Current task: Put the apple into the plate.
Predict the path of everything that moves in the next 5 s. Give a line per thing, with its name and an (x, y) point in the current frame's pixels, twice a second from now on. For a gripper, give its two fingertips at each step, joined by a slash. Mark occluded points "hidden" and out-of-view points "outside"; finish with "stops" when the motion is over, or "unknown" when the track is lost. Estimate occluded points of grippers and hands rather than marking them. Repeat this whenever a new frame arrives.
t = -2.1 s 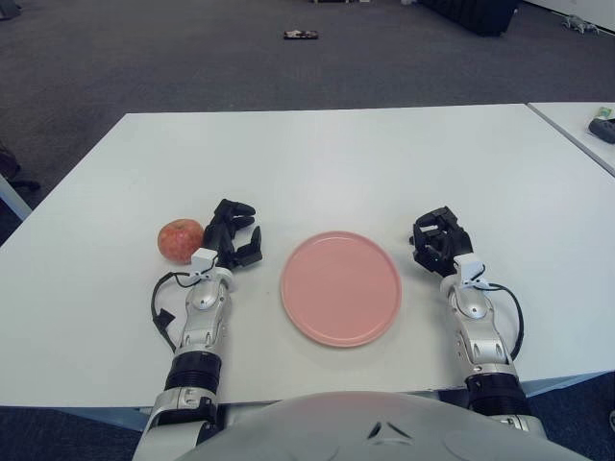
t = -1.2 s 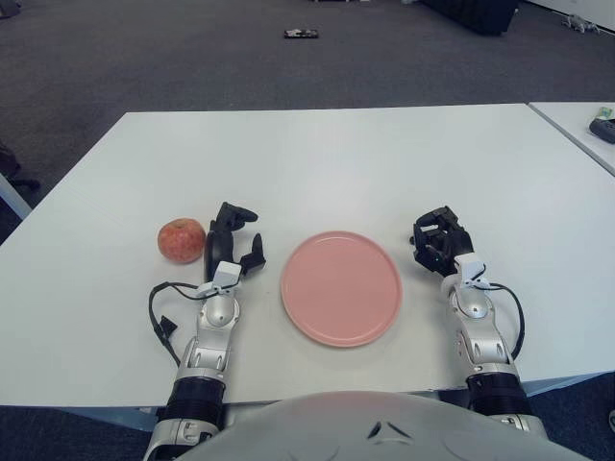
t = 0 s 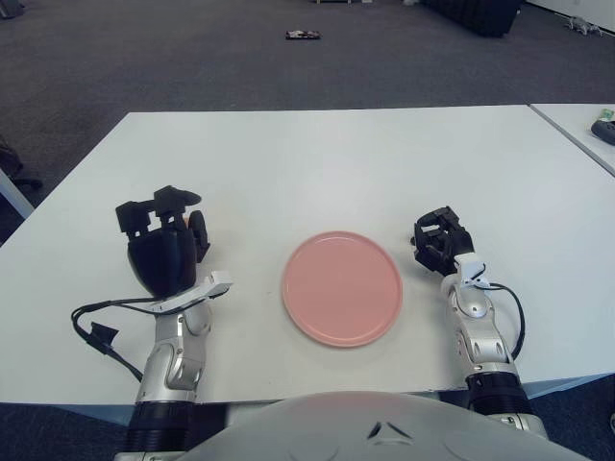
left gripper: (195, 212)/(200, 199) (201, 227)/(172, 191) (207, 239)/(152, 186) (216, 246)/(170, 187) (223, 238)/(181, 179) (231, 232)/(197, 171) (239, 228)/(215, 165) (244, 225)/(228, 163) (234, 231)/(219, 175) (221, 236)/(200, 181) (218, 237)/(199, 184)

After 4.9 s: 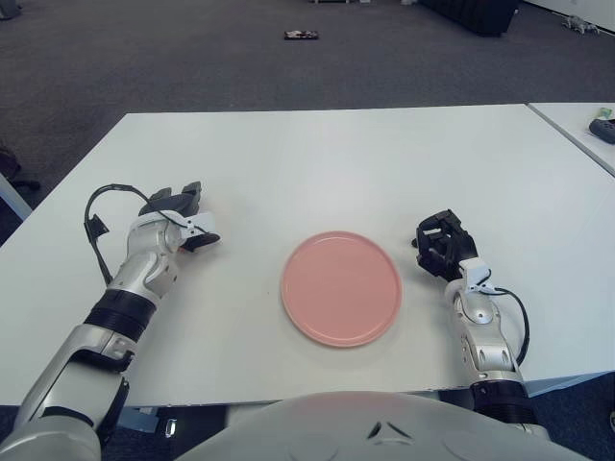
red apple: hidden (181, 232) (179, 231) (178, 231) (174, 231) (174, 230) (175, 227) (190, 221) (215, 212) (241, 203) (278, 213)
left gripper: (218, 237)/(199, 183) (217, 236)/(200, 185) (209, 242)/(203, 198) (198, 247)/(205, 222) (192, 249)/(204, 224) (191, 247)/(203, 221) (193, 244)/(201, 216) (208, 237)/(215, 209) (231, 230)/(238, 201) (254, 222)/(261, 194) (287, 235)/(298, 209)

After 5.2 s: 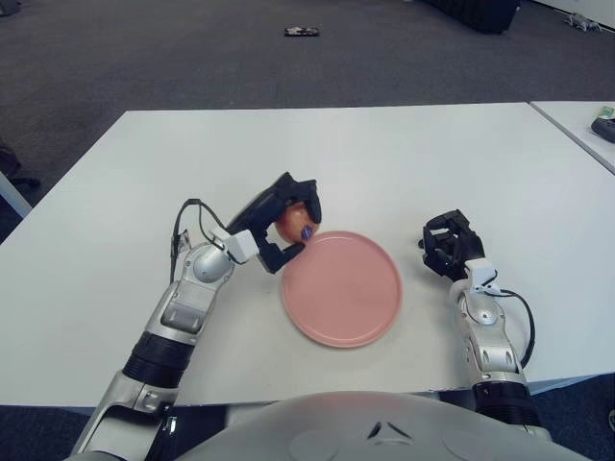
red apple: (297, 222) (330, 256) (337, 264) (343, 268) (347, 267) (347, 267) (344, 265) (335, 257) (319, 239) (330, 234) (351, 242)
pink plate: (341, 288) (341, 288) (344, 280) (348, 273) (351, 270) stops
left gripper: (303, 246)/(317, 221) (329, 282)/(351, 265) (335, 288)/(360, 278) (339, 291)/(366, 288) (341, 291)/(367, 291) (344, 292)/(369, 290) (346, 293)/(369, 286) (337, 285)/(363, 260) (322, 250)/(338, 211) (310, 227)/(309, 178) (295, 213)/(285, 166)

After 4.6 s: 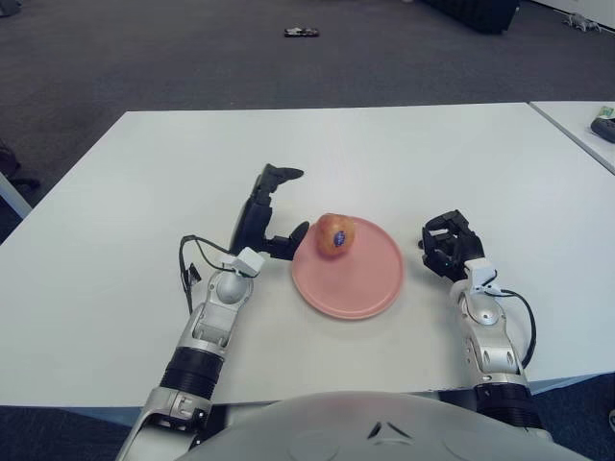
red apple: (333, 234) (356, 244) (378, 253) (369, 255) (340, 252) (319, 253) (314, 260) (316, 261) (319, 255) (342, 253) (360, 252)
left gripper: (307, 224)/(303, 173) (292, 210)/(281, 164) (277, 196)/(259, 155) (242, 190)/(231, 174) (246, 198)/(241, 190) (256, 205)/(254, 197) (262, 210)/(261, 202) stops

